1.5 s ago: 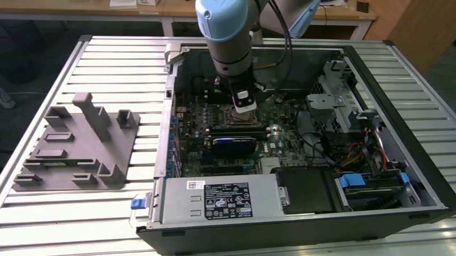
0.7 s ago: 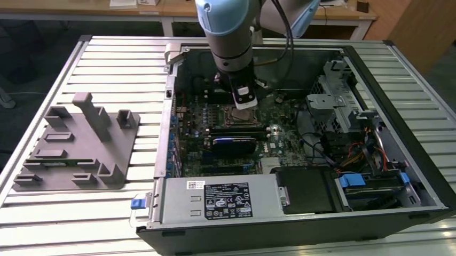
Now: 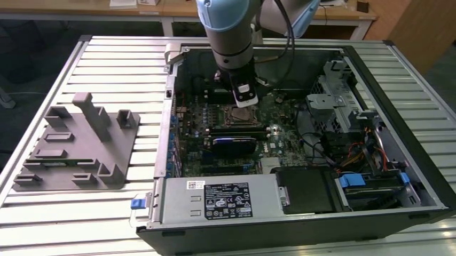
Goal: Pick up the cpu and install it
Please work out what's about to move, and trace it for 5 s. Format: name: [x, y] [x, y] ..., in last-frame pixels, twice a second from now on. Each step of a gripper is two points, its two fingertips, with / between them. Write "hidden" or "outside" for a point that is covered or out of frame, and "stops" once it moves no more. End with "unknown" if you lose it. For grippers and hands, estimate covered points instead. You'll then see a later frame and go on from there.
gripper: [243, 98]/[243, 98] [244, 101]/[243, 100] [244, 104]/[244, 104] [245, 108]/[245, 108] stops

